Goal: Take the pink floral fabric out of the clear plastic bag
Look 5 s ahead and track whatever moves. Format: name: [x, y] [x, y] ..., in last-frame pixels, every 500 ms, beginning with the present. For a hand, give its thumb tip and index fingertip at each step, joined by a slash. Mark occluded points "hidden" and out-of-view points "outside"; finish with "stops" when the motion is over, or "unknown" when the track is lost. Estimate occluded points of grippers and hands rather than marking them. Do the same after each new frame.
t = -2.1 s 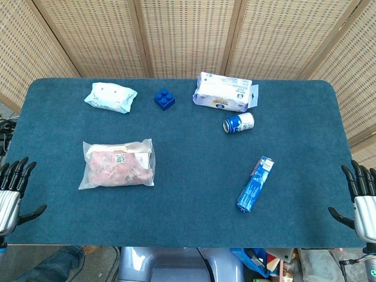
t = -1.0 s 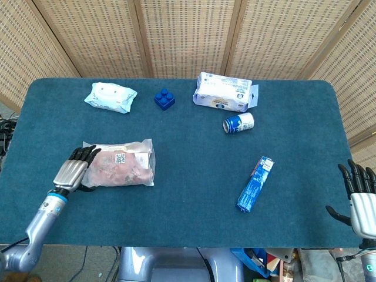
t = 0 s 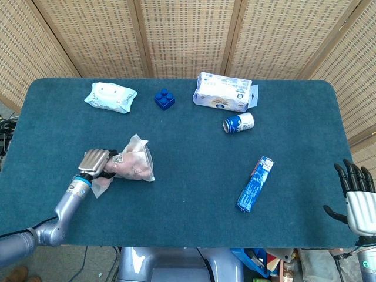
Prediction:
clear plastic bag: [123, 164] [137, 154] [180, 153] [202, 150] [212, 148] [215, 149] stops
pink floral fabric: [125, 164] [141, 155] [182, 155] [205, 152] [214, 150] [218, 151] [219, 151] [218, 151] [215, 151] stops
left robot hand: [115, 174]/[118, 155] [127, 166]/[133, 144] [162, 164]/[174, 141] [184, 160]/[197, 138] [194, 159]/[205, 135] [198, 159]/[211, 135] [199, 158]/[213, 133] [199, 157]/[213, 131] [196, 156]/[211, 129] stops
right robot hand: [324, 206]/[335, 164] [307, 195]/[311, 154] [280, 174]/[278, 139] [255, 167]/[251, 139] [241, 167]/[235, 135] [237, 166]/[230, 132] [237, 167]/[230, 136] [236, 167]/[231, 139] [231, 168]/[226, 141] [229, 166]/[224, 142] [230, 163]/[225, 144]

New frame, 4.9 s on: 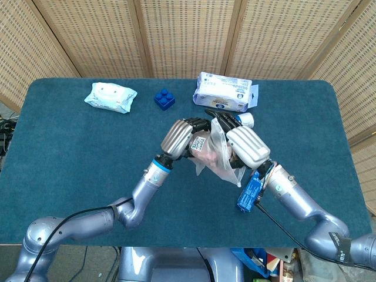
clear plastic bag: [215, 151] [214, 150] [213, 149] [208, 145] [207, 146] [209, 146] [213, 169] [201, 186] [187, 192] [174, 189] [167, 188]
pink floral fabric: [214, 151] [213, 150] [212, 149] [208, 145] [206, 145] [209, 145] [211, 171] [200, 188] [185, 194] [172, 191] [166, 190]
left robot hand: [196, 156]/[211, 129] [194, 156]/[210, 129] [196, 157]/[211, 126] [189, 156]/[204, 112] [186, 159]/[196, 112] [177, 152]/[182, 106] [163, 152]/[172, 109] [145, 161]/[155, 120] [132, 169]/[143, 132] [124, 177]/[138, 140] [130, 184]/[145, 154]
right robot hand: [230, 164]/[225, 144] [229, 162]/[225, 145] [228, 163]/[224, 142] [228, 166]/[223, 142] [227, 168]/[221, 142] [227, 170]/[222, 143] [233, 175]/[222, 154] [220, 189]/[207, 168] [201, 192]/[189, 171] [188, 189]/[174, 167] [180, 187]/[167, 166]

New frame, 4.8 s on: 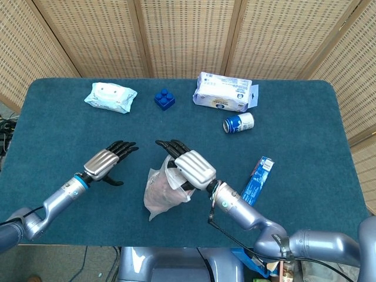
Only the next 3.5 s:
clear plastic bag: [168, 188] [166, 188] [167, 188] [166, 188] [165, 184] [146, 171] [74, 144] [60, 136]
pink floral fabric: [166, 190] [165, 190] [166, 190] [166, 189] [165, 185] [167, 169] [211, 153] [227, 154]
left robot hand: [123, 183]/[139, 148] [141, 185]/[154, 163] [146, 185]/[159, 164] [149, 184]/[160, 166] [145, 178]/[153, 164] [112, 159]/[116, 149] [33, 143]/[34, 132] [25, 151]/[17, 115]
right robot hand: [181, 187]/[168, 166] [179, 187]/[166, 166] [178, 188]/[165, 167] [177, 188]/[164, 167] [183, 185]/[171, 164] [199, 173]/[195, 160] [244, 154]/[243, 143] [260, 159]/[257, 124]

